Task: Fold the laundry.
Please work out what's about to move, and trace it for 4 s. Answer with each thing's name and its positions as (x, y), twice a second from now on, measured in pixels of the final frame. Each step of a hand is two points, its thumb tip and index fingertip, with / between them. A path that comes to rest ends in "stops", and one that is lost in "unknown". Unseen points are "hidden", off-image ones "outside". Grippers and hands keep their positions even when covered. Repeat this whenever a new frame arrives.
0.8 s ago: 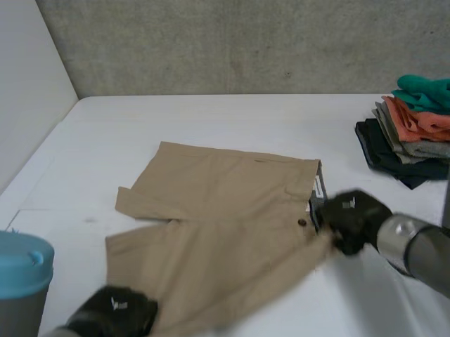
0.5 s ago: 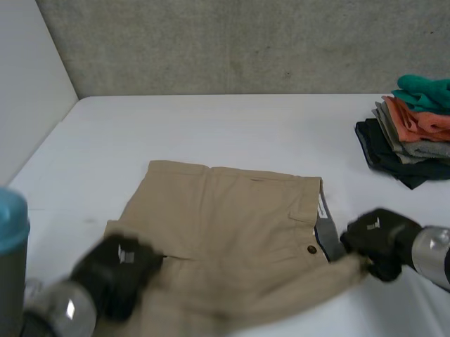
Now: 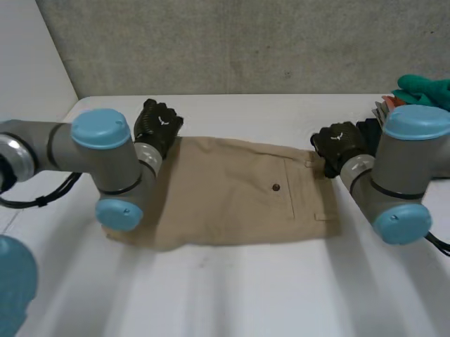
khaki shorts: (228, 193) (232, 201) (265, 210) (252, 219) (247, 223) (247, 224) (239, 224) (230, 218) (239, 153)
left robot hand: (172, 142)/(180, 124) (167, 173)/(188, 125) (159, 178)/(184, 120) (153, 166)/(175, 98) (214, 225)/(228, 160) (213, 228)/(229, 165) (241, 215)/(286, 148) (255, 208)/(315, 141) (238, 175)/(294, 96)
right robot hand: (328, 173)/(315, 145) (331, 249)/(304, 192) (364, 196)/(342, 161) (251, 238)/(203, 199) (276, 233)/(245, 177) (294, 234)/(267, 176) (278, 260)/(247, 199) (265, 250)/(237, 198) (276, 164)/(259, 124)

